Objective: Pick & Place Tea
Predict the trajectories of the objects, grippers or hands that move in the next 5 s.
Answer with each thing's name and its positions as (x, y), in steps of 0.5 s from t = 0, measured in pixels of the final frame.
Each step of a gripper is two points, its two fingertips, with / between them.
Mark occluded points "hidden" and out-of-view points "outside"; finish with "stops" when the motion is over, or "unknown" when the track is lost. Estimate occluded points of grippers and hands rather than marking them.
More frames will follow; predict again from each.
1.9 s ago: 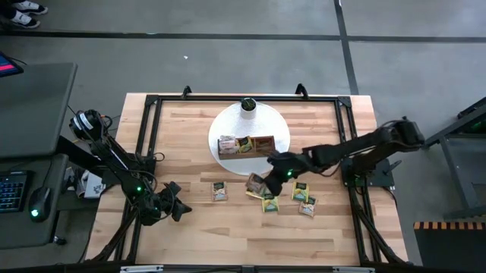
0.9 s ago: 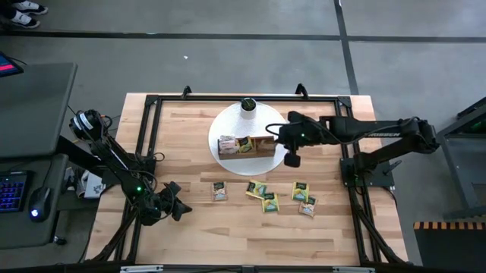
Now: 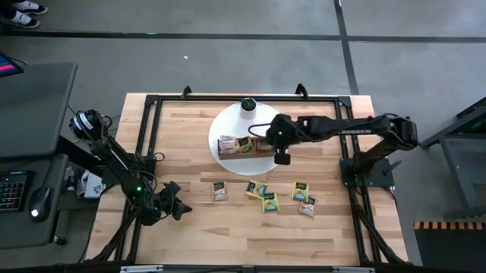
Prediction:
robot's left gripper: (192, 210)/(192, 210) (192, 209)/(192, 209) (195, 202)/(195, 202) (202, 197)/(202, 197) (209, 196)/(209, 196) (214, 198)/(214, 198) stops
robot's right gripper: (269, 143)/(269, 143) (269, 141)/(269, 141) (269, 141)/(269, 141) (269, 142)/(269, 142) (268, 145)/(269, 138) (247, 157)/(248, 145) (241, 163)/(242, 151) (237, 174)/(239, 163) (232, 180)/(237, 173) (229, 181)/(235, 178) (223, 187)/(230, 183)

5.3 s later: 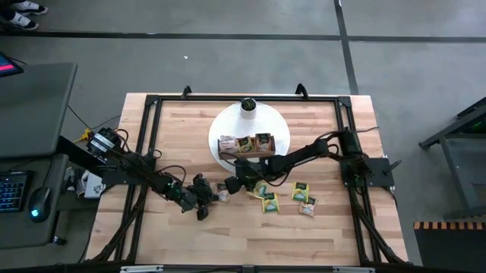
brown tea packet: (222, 193) (223, 193) (224, 194) (224, 194) (226, 189) (234, 160) (254, 141) (264, 139) stops
robot's left gripper: (214, 199)/(214, 199) (214, 199)/(214, 199) (214, 200)/(214, 200) (214, 200)/(214, 200) (203, 197)/(203, 197) (202, 194)/(202, 194) (203, 192)/(203, 192) (204, 190)/(204, 190) (206, 190)/(206, 190) stops
robot's right gripper: (226, 187)/(233, 183) (224, 192)/(231, 189) (226, 193)/(229, 191) (227, 193)/(227, 193) (226, 191)/(227, 191) (223, 177)/(223, 177) (259, 133)/(259, 133) (268, 132)/(268, 132) (266, 143)/(266, 143) (269, 138)/(269, 138) (266, 144)/(266, 144)

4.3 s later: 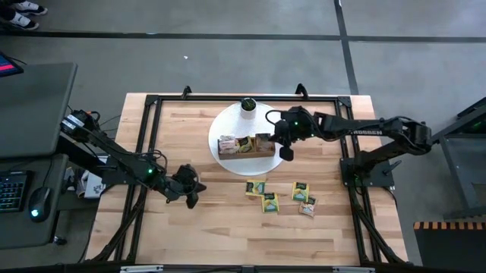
robot's left gripper: (206, 188)/(206, 188) (206, 186)/(206, 186) (206, 187)/(206, 187) (206, 186)/(206, 186) (206, 186)/(206, 186) (207, 187)/(207, 187) (214, 188)/(214, 188) (226, 192)/(226, 192) (247, 199)/(247, 199) (247, 196)/(247, 196) (246, 189)/(246, 190)
robot's right gripper: (268, 140)/(268, 140) (267, 144)/(267, 144) (266, 142)/(266, 142) (264, 142)/(264, 142) (266, 141)/(267, 141) (267, 139)/(268, 133) (262, 155)/(262, 155) (260, 179)/(260, 179) (258, 189)/(258, 189) (260, 193)/(260, 193) (259, 193)/(259, 193)

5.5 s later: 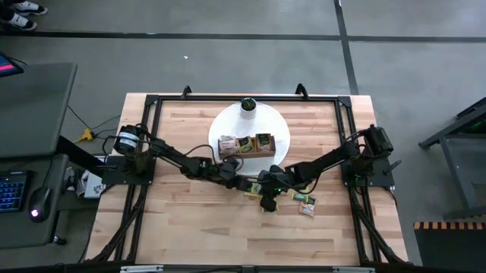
yellow-green tea packet: (254, 189) (254, 190) (255, 190) (255, 192) (255, 190) (253, 190) (250, 193) (248, 195) stops
robot's left gripper: (245, 186)/(250, 188) (245, 188)/(251, 188) (243, 186)/(248, 188) (248, 191)/(253, 193) (248, 190)/(253, 192) (244, 190)/(249, 193) (246, 188)/(251, 191) (238, 190)/(244, 192) (238, 193)/(244, 195) (241, 196)/(246, 198) (242, 197)/(242, 197)

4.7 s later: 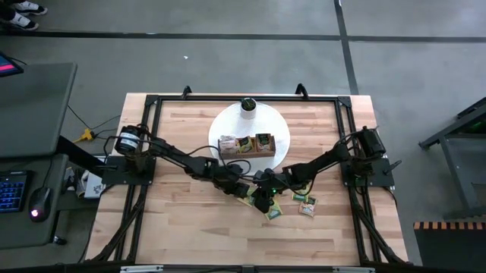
yellow-green tea packet: (248, 196) (248, 198) (248, 196) (244, 176) (247, 159) (249, 148) (247, 147) stops
robot's left gripper: (241, 196)/(246, 198) (242, 197)/(242, 197) (245, 199)/(245, 199) (242, 163)/(242, 163) (243, 136)/(243, 136) (243, 140)/(243, 140) (240, 140)/(240, 140) (243, 139)/(243, 139) (243, 137)/(243, 141) (248, 122)/(250, 130) (250, 135)/(253, 144)
robot's right gripper: (253, 195)/(253, 195) (253, 195)/(253, 195) (257, 184)/(257, 184) (272, 167)/(272, 167) (273, 167)/(273, 167) (273, 166)/(273, 166) (273, 166)/(273, 166) (273, 166)/(273, 166) (273, 166)/(273, 166) (273, 166)/(273, 166) (279, 180)/(279, 180)

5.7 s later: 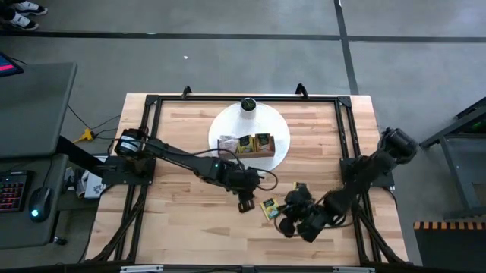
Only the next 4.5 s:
yellow-green tea packet: (271, 209) (271, 209) (271, 209) (269, 211) (268, 212) (267, 213) (265, 214) stops
robot's left gripper: (252, 188)/(254, 196) (255, 197)/(257, 204) (257, 200)/(259, 207) (257, 203)/(259, 210) (257, 203)/(260, 208) (255, 208)/(258, 212) (256, 208)/(259, 212) (256, 211)/(259, 214) (258, 209)/(259, 210) (259, 210)/(259, 210)
robot's right gripper: (278, 208)/(278, 208) (273, 215)/(273, 215) (275, 213)/(275, 213) (273, 218)/(273, 218) (273, 219)/(273, 219) (272, 221)/(272, 221) (272, 220)/(272, 220) (267, 218)/(267, 218) stops

